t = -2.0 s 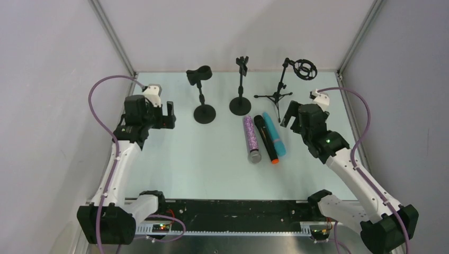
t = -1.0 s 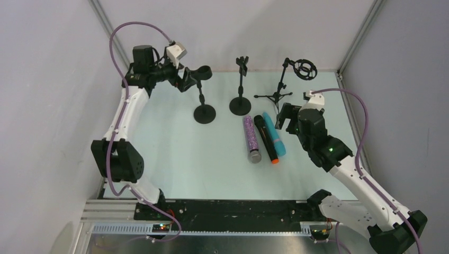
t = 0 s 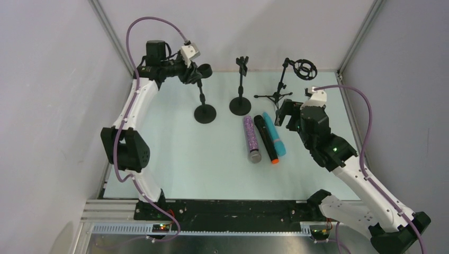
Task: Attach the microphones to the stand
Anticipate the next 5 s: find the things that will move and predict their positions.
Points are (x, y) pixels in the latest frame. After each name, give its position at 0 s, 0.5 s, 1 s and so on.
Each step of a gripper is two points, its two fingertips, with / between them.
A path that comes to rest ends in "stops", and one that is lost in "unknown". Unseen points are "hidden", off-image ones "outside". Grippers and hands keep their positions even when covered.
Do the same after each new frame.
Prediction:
black round-base stand with ring holder: (201, 94) (201, 96) (203, 113) (208, 127) (210, 129) stops
black round-base stand with clip: (240, 86) (240, 86) (240, 86) (240, 86) (240, 86) (240, 86) (240, 86) (240, 86) (240, 86) (236, 87) (231, 100)
robot's left gripper: (198, 68)/(203, 75) (198, 76)/(201, 81) (198, 90)/(201, 95) (203, 109)/(205, 114) (208, 115)/(210, 121) (207, 106)/(213, 125) (190, 84)/(204, 104) (168, 85)/(187, 101) (172, 92)/(189, 108) (174, 99)/(190, 114) (176, 100)/(191, 115)
robot's right gripper: (277, 111)/(300, 114) (276, 112)/(298, 114) (272, 114)/(295, 115) (268, 117)/(291, 117) (263, 120)/(286, 120) (263, 119)/(286, 119) (256, 88)/(280, 89) (237, 62)/(259, 62) (237, 68)/(250, 67) (233, 69)/(236, 68) (229, 81)/(232, 80)

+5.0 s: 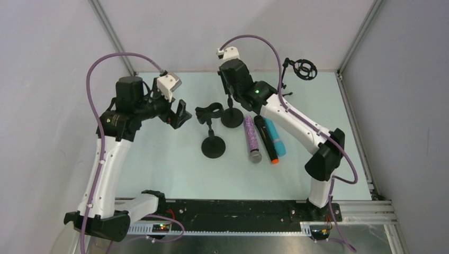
black round-base stand with ring holder: (210, 130) (210, 130) (210, 130) (210, 130) (210, 130) (209, 128) (209, 128) (200, 137) (200, 141) (205, 140) (206, 140)
robot's left gripper: (176, 100)/(191, 115) (177, 103)/(192, 120) (187, 109)/(197, 129) (194, 107)/(199, 129) (189, 101)/(195, 122) (177, 103)/(187, 121) (176, 105)/(186, 122) (176, 107)/(186, 125) (175, 112)/(186, 131) stops
robot's right gripper: (228, 80)/(232, 79) (235, 91)/(239, 90) (226, 90)/(249, 85) (240, 100)/(264, 96) (225, 130)/(245, 121) (208, 145)/(223, 134) (203, 139)/(215, 132) (204, 144)/(205, 144) (203, 146)/(205, 146) (202, 149)/(214, 145) (200, 150)/(220, 143)

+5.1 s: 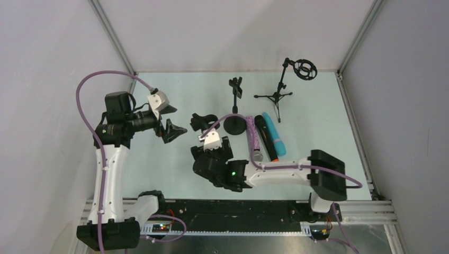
purple glitter microphone: (254, 140) (254, 140) (254, 140) (254, 142) (252, 148) (252, 161) (248, 162) (248, 164) (251, 162) stops
robot's right gripper: (201, 149)/(221, 143) (244, 136)/(266, 135) (256, 138)/(274, 139) (249, 142)/(266, 142) (248, 146)/(256, 145) (251, 167)/(260, 165) (247, 168)/(254, 163) (248, 171)/(254, 165) (249, 167)/(260, 160) (237, 150)/(257, 155) (243, 156)/(254, 173)

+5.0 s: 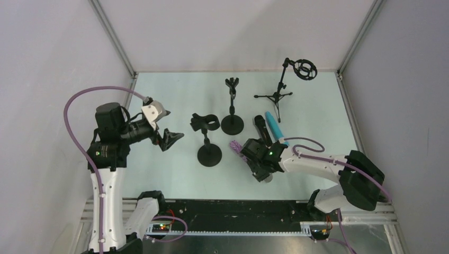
purple glitter microphone: (251, 161) (255, 155) (256, 154) (257, 156) (256, 159) (254, 162) (256, 169) (252, 170) stops
black microphone with orange end: (267, 139) (267, 137) (267, 135) (267, 132) (267, 130) stops
robot's right gripper: (242, 156)/(254, 173) (254, 150)/(262, 168) (257, 146)/(265, 161) (262, 154)/(268, 162) (258, 154)/(268, 166) (255, 156)/(264, 165) (256, 162)/(265, 166) (250, 163)/(258, 164) (246, 166)/(256, 166) stops

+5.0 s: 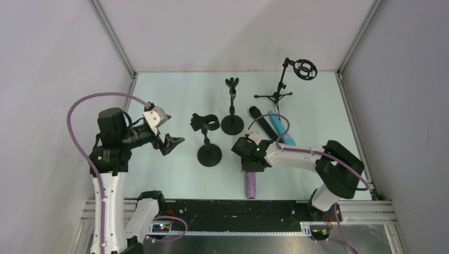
black round-base stand with ring holder: (206, 140) (206, 140) (206, 140) (206, 140) (206, 140) (206, 140) (206, 140) (206, 140) (206, 140) (214, 135) (215, 135)
purple glitter microphone: (250, 173) (255, 132) (254, 109) (251, 106) (250, 106) (239, 99) (219, 85) (222, 95) (214, 117) (215, 116) (224, 104)
robot's left gripper: (172, 117)/(184, 138) (180, 110)/(188, 132) (192, 100)/(196, 122) (197, 104)/(199, 123) (200, 116)/(200, 133) (199, 116)/(200, 136) (199, 115)/(199, 135) (199, 116)/(199, 136) (198, 116)/(198, 136) (197, 116)/(197, 136) (199, 118)/(200, 139)
robot's right gripper: (246, 169)/(255, 169) (247, 130)/(256, 128) (246, 110)/(254, 106) (242, 107)/(250, 103) (243, 108)/(250, 104) (235, 103)/(242, 99) (207, 88)/(216, 82) (210, 91)/(220, 85) (202, 128)/(210, 121) (208, 116)/(217, 110) (213, 117)/(222, 111)

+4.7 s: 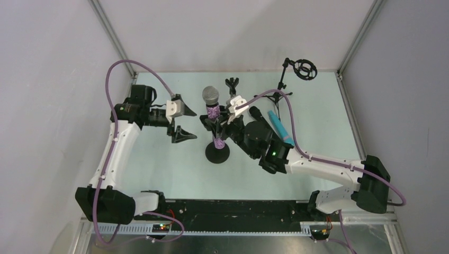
purple glitter microphone: (215, 117) (228, 99) (240, 80) (231, 79) (227, 77) (221, 80) (215, 82) (211, 83) stops
robot's left gripper: (197, 116)/(197, 137) (201, 120)/(203, 140) (178, 101)/(194, 117) (195, 116)/(208, 135) (199, 109)/(213, 127) (200, 109)/(214, 127) (202, 110)/(214, 126) (205, 114)/(213, 125) (205, 113)/(214, 126) (202, 112)/(215, 131) (200, 110)/(213, 129)
robot's right gripper: (207, 119)/(216, 113) (225, 106)/(234, 100) (232, 81)/(242, 76) (222, 81)/(232, 75) (218, 80)/(227, 73) (212, 83)/(221, 76) (204, 86)/(213, 79) stops

